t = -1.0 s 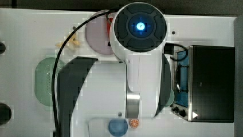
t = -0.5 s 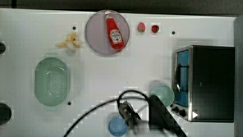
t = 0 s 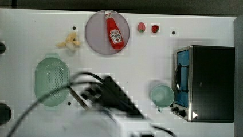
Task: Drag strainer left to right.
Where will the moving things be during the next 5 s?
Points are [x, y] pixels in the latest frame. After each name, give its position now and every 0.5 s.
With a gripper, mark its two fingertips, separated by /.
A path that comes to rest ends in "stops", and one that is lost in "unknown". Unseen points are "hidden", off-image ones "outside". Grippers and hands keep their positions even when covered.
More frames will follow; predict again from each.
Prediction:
green oval strainer: [52, 81] [52, 81] [52, 81] [52, 81] [55, 80] [58, 79] [60, 79] [73, 80] [89, 81] [107, 81] [123, 79]
gripper: [118, 114]/[98, 90] [70, 97]/[58, 80] [44, 97]/[38, 79] [51, 95]/[50, 79] [69, 89]/[68, 74] [71, 87]/[71, 72] [73, 88]/[73, 74] [83, 89]/[84, 73] [101, 90]/[102, 75] [118, 90]/[119, 75] [133, 88]/[134, 73]

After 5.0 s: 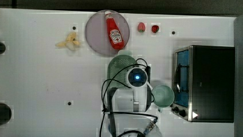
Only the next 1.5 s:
green oval strainer: [124, 79] [133, 79] [134, 79] hidden
gripper: [134, 88]/[135, 73] [143, 88]/[144, 73] [139, 92]/[137, 76] [137, 88]/[130, 68]

